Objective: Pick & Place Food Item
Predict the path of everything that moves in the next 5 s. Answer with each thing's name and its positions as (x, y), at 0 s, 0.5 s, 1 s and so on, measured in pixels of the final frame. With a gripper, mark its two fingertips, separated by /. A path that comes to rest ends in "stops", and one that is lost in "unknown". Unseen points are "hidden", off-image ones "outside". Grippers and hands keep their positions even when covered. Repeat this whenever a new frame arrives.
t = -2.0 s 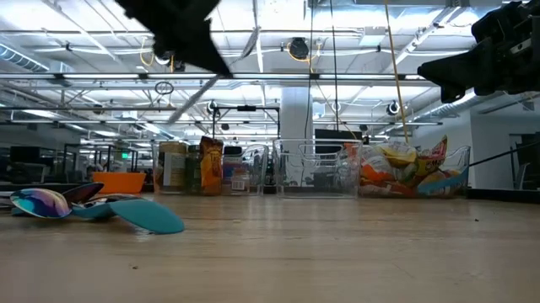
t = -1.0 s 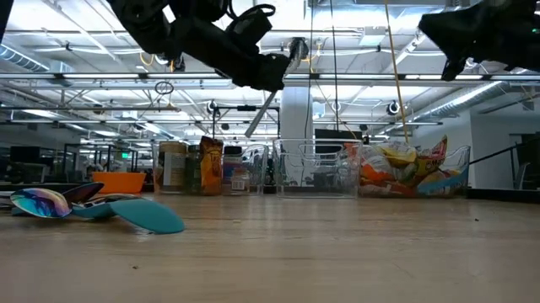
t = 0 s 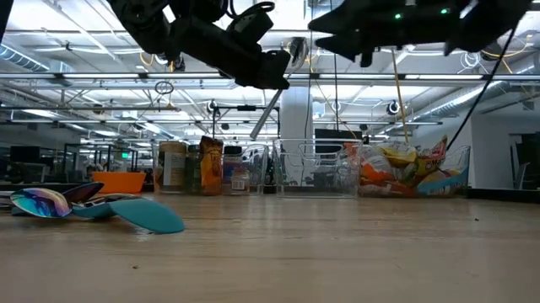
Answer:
metal spoon with pale teal handle: (280, 87) (280, 86) (287, 93) (296, 118) (293, 135) (294, 147) (289, 162) (294, 189) (309, 192) stops
robot's left gripper: (285, 82)/(286, 83) (283, 84)/(285, 85) (290, 74)/(296, 74) (249, 44)/(260, 36) (249, 57)/(261, 51) (250, 59)/(262, 53) (250, 59)/(262, 53) (250, 59)/(261, 53) (212, 83)/(214, 79) (155, 102)/(133, 76) outside
robot's right gripper: (311, 31)/(318, 46) (304, 56)/(312, 62) (307, 55)/(307, 56) (311, 74)/(311, 74) (301, 102)/(301, 102) (301, 112)/(301, 112) (294, 131)/(294, 131) (292, 122)/(299, 123) (334, 46)/(331, 55) (359, 21)/(350, 37) (359, 2)/(350, 23)

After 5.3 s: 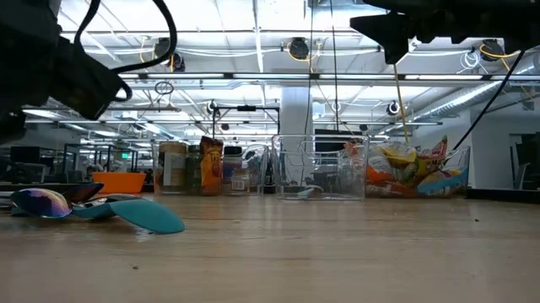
metal spoon with pale teal handle: (7, 199) (9, 195) (30, 176) (81, 137) (132, 97) (172, 76) (204, 66) (234, 48) (270, 65) (280, 76) (284, 82)
iridescent metal spoon: (32, 203) (32, 204) (56, 192) (116, 162) (175, 132) (202, 141) (208, 174) (212, 201) stops
dark purple spoon: (61, 196) (72, 200) (79, 203) stops
robot's left gripper: outside outside outside (14, 75)/(14, 69) (91, 76)/(91, 70) (116, 98)/(117, 94) (136, 123)/(137, 121) (225, 74)/(227, 73) (258, 97)/(260, 98) (266, 102)/(268, 103) (270, 106)/(272, 106)
robot's right gripper: outside/(350, 20) outside/(350, 21) outside/(350, 21) outside/(350, 21) (359, 0)/(350, 22) outside/(350, 22) outside/(350, 22) (345, 13)/(341, 33) (321, 35)/(325, 49) (308, 29)/(314, 40) (301, 46)/(308, 53)

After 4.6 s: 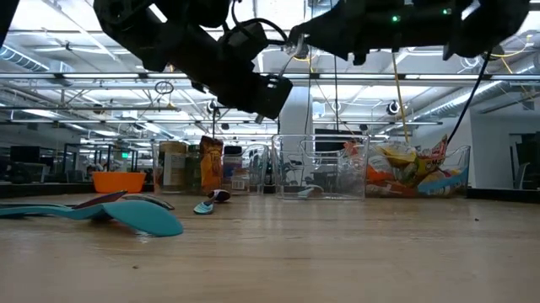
metal spoon with pale teal handle: (281, 77) (285, 83) (289, 89) (296, 98) (307, 111) (317, 123) (333, 142) (339, 153) (340, 156) (337, 180) (335, 192)
robot's left gripper: (265, 103)/(268, 104) (270, 106)/(273, 107) (282, 110)/(285, 111) (291, 89)/(303, 84) (254, 42)/(265, 31) (223, 52)/(231, 47) (227, 53)/(233, 47) stops
robot's right gripper: (303, 34)/(309, 43) (302, 47)/(308, 54) (306, 56)/(306, 56) (305, 59)/(305, 60) (306, 60)/(306, 60) (309, 70)/(309, 70) (328, 114)/(328, 114) (333, 122)/(333, 122) (330, 119)/(331, 121) (326, 113)/(330, 115) (313, 73)/(312, 77)

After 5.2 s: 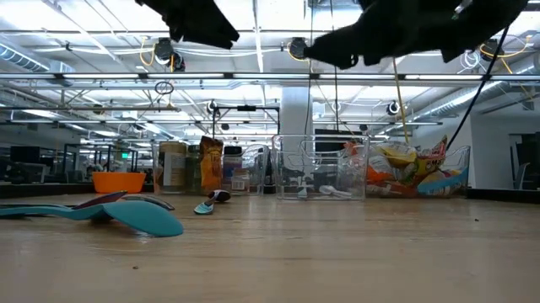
iridescent metal spoon: (212, 201) (212, 201) (212, 201) (212, 201) (213, 201) (217, 202) (211, 201) (196, 200) (190, 195) (200, 136) (237, 79)
robot's left gripper: (233, 45)/(238, 38) (235, 41)/(244, 26) (231, 81)/(234, 65) (205, 143)/(218, 129) (179, 158)/(200, 150) (203, 187)/(225, 180) (208, 207)/(230, 202) (209, 207)/(219, 206) (208, 207)/(209, 207) (227, 141)/(227, 141) (274, 60)/(274, 60)
robot's right gripper: (317, 43)/(309, 52) (327, 22)/(315, 36) (328, 24)/(316, 38) (328, 25)/(316, 39) (328, 25)/(316, 40) (327, 22)/(316, 37) (327, 23)/(316, 38) (327, 23)/(316, 38) (327, 23)/(316, 38) (327, 23)/(316, 38) (324, 16)/(314, 34)

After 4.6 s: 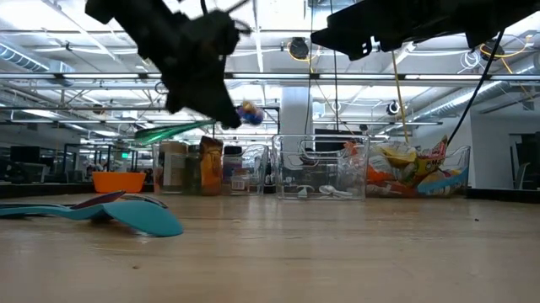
iridescent metal spoon: (202, 124) (245, 68) (258, 49) (259, 49) (261, 52) (263, 49) (273, 53) (298, 65) (319, 73) (308, 98) (290, 131)
robot's left gripper: (238, 124)/(238, 123) (279, 51)/(279, 51) (288, 31)/(288, 31) (288, 31)/(288, 31) (289, 35)/(289, 33) (290, 33)/(293, 22) outside outside outside (241, 23)/(248, 9) (231, 55)/(236, 45)
robot's right gripper: (327, 23)/(316, 38) (321, 8)/(312, 30) (310, 10)/(303, 38) (305, 9)/(299, 25) (304, 6)/(304, 7) outside (304, 5)/(304, 5) (333, 16)/(333, 16) (349, 34)/(349, 34) (325, 57)/(325, 57) (302, 94)/(302, 94)

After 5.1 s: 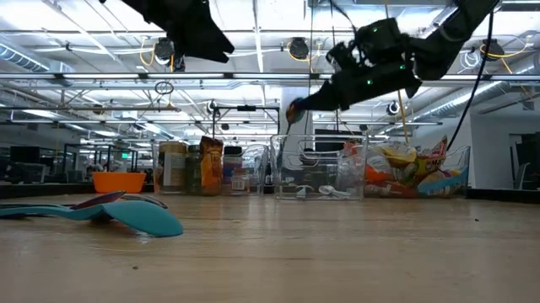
iridescent metal spoon: (286, 137) (290, 142) (293, 151) (293, 151) (292, 155) (290, 161) (291, 170) (292, 186) (292, 191) stops
robot's left gripper: (229, 60)/(234, 51) (227, 63)/(231, 54) (228, 62)/(231, 54) (228, 62)/(232, 53) (228, 62)/(232, 53) (228, 62)/(232, 53) (228, 62)/(232, 53) (228, 62)/(232, 53) (228, 62)/(232, 52) (184, 94)/(186, 80) (133, 144)/(126, 131)
robot's right gripper: (302, 105)/(302, 105) (304, 110)/(304, 110) (305, 121)/(305, 121) (305, 121)/(305, 121) (302, 134)/(302, 134) (301, 134)/(301, 134) (301, 133)/(302, 134) (301, 135)/(303, 137) (306, 90)/(306, 95) (307, 67)/(306, 73) (307, 68)/(306, 74)

